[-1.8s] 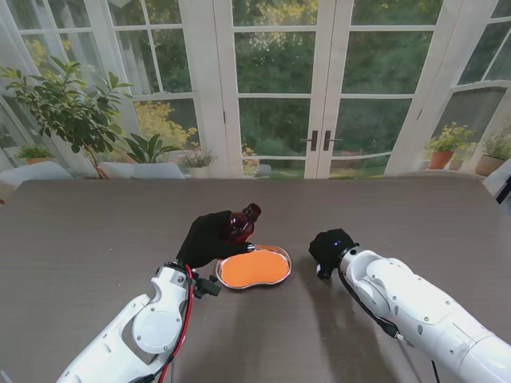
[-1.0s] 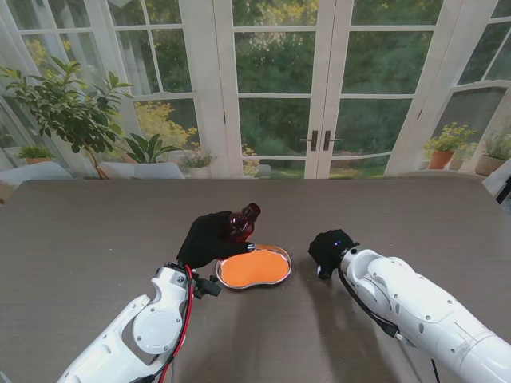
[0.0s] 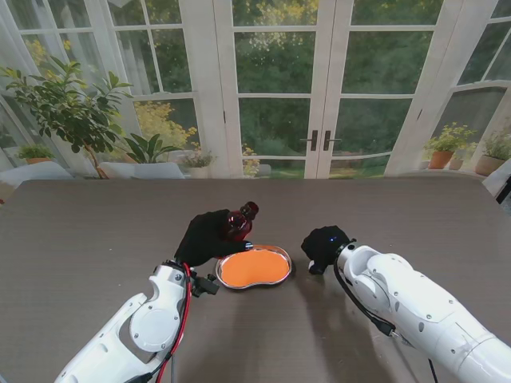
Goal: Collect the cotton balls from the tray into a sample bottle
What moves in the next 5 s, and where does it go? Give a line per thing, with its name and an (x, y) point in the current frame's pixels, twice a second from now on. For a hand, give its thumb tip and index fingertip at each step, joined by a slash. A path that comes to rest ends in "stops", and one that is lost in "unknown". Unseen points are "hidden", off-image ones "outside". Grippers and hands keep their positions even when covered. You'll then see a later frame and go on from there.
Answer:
amber sample bottle: (235, 228) (232, 228) (231, 231) (232, 236) stops
white bottle cap: (313, 263) (307, 242) (298, 217) (287, 199) (275, 209) (263, 217) (258, 222) (256, 223) stops
left robot hand: (252, 246)/(232, 214) (249, 246)/(229, 214) (245, 250)/(228, 216) (243, 257)/(229, 221) stops
right robot hand: (311, 271)/(309, 255) (304, 249)/(307, 235) (294, 223)/(299, 209) (283, 206)/(291, 192) (271, 216)/(277, 201) (260, 225)/(266, 209) (255, 230)/(260, 213) (253, 231)/(259, 215) stops

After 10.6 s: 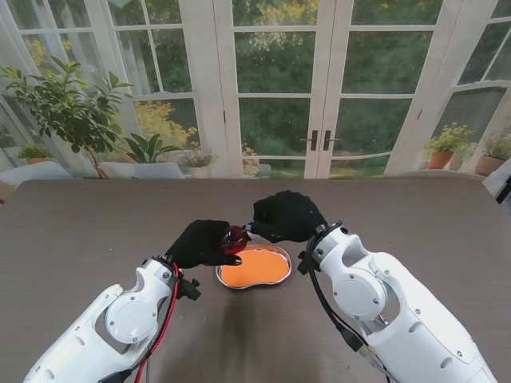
right robot hand: (245, 227)/(258, 221) (247, 222)/(258, 221) (246, 221)/(258, 220) (250, 212)/(259, 206) (258, 215)/(259, 197) (264, 228)/(258, 198) (260, 231)/(257, 204) (257, 233)/(256, 210) (254, 232)/(257, 212) (249, 233)/(260, 217) (246, 232)/(261, 219)

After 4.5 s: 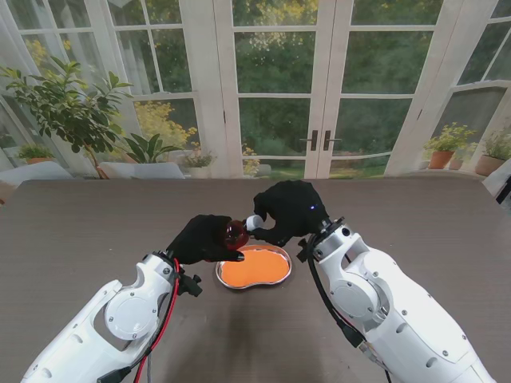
right robot hand: (249, 233)/(260, 217) (246, 232)/(261, 219) (245, 229)/(262, 219) (246, 230)/(261, 219) (248, 235)/(261, 219) (254, 236)/(257, 207) (258, 236)/(251, 203) (258, 234)/(252, 207) (256, 233)/(252, 210) stops

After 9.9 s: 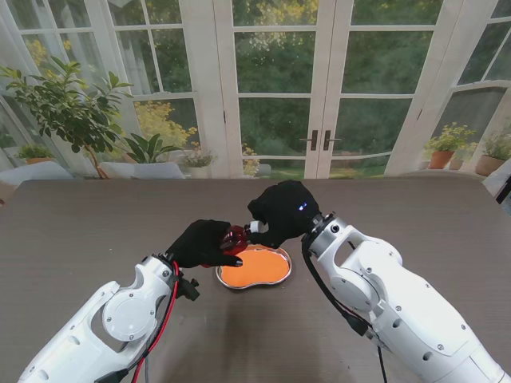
right robot hand: (248, 236)/(258, 219) (245, 235)/(258, 219) (244, 234)/(258, 218) (244, 233)/(258, 216) (242, 232)/(256, 212) (242, 225)/(252, 202) (257, 225)/(252, 199) (262, 232)/(255, 202) (260, 232)/(255, 206) (258, 232)/(255, 208) (255, 231)/(255, 210)

